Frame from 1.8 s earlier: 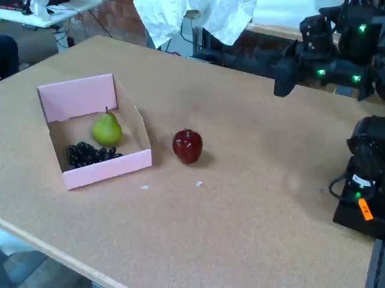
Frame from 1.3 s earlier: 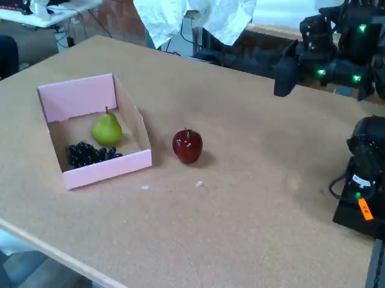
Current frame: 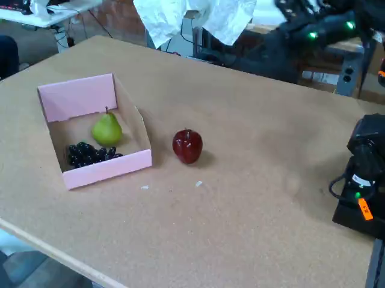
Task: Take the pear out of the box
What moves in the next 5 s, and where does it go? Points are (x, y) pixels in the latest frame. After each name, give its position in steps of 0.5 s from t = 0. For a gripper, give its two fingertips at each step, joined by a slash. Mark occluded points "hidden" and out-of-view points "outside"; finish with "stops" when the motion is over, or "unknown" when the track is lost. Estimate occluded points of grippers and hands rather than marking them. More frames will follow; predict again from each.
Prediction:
gripper: (243, 57)/(243, 57) (220, 80)/(220, 80) (186, 77)/(186, 77) (157, 79)/(157, 79) (148, 84)/(148, 84) (148, 91)/(148, 91) (137, 91)/(137, 91) (126, 97)/(126, 97) (121, 95)/(121, 95) (118, 100)/(118, 100) (115, 99)/(115, 99)

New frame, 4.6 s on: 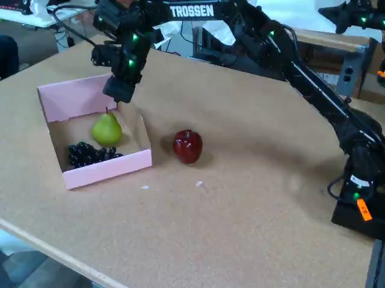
gripper: (117, 100)/(117, 100) (113, 98)/(113, 98) (112, 99)/(112, 99) (110, 110)/(110, 110) (110, 105)/(110, 105) (115, 107)/(115, 107) (119, 108)/(119, 107) (116, 113)/(119, 102) (108, 110)/(109, 96) (107, 110)/(107, 96) (106, 119)/(107, 106)

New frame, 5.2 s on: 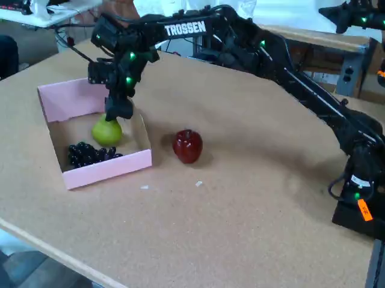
green pear: (107, 129) (107, 129) (107, 129) (107, 130) (107, 130) (106, 125) (106, 111) (107, 95) (118, 87) (135, 85) (149, 82)
gripper: (108, 121)/(109, 107) (108, 120)/(109, 106) (105, 119)/(106, 106) (106, 124)/(107, 111) (107, 129)/(108, 117) (108, 126)/(109, 115) (105, 110)/(106, 98) (105, 92)/(106, 79) (116, 82)/(118, 69) (134, 80)/(137, 67) (145, 77)/(149, 64)

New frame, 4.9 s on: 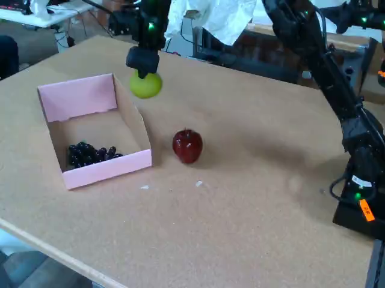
green pear: (145, 83) (164, 78) (177, 88) (191, 97) (202, 107) (205, 119) (206, 122) (207, 124) (208, 128) (209, 131) (209, 133)
gripper: (143, 77)/(146, 64) (160, 74)/(165, 60) (184, 85)/(190, 72) (192, 94)/(199, 82) (198, 104)/(206, 93) (201, 115)/(209, 104) (203, 119)/(211, 109) (203, 120)/(211, 110) (203, 122)/(212, 113) (205, 127)/(213, 117) (205, 130)/(214, 120)

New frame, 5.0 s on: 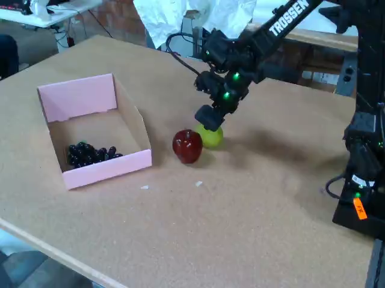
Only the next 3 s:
gripper: (205, 130)/(214, 120) (205, 130)/(214, 119) (202, 125)/(213, 112) (206, 109)/(217, 97) (225, 100)/(237, 88) (251, 98)/(263, 86) (251, 98)/(263, 86)

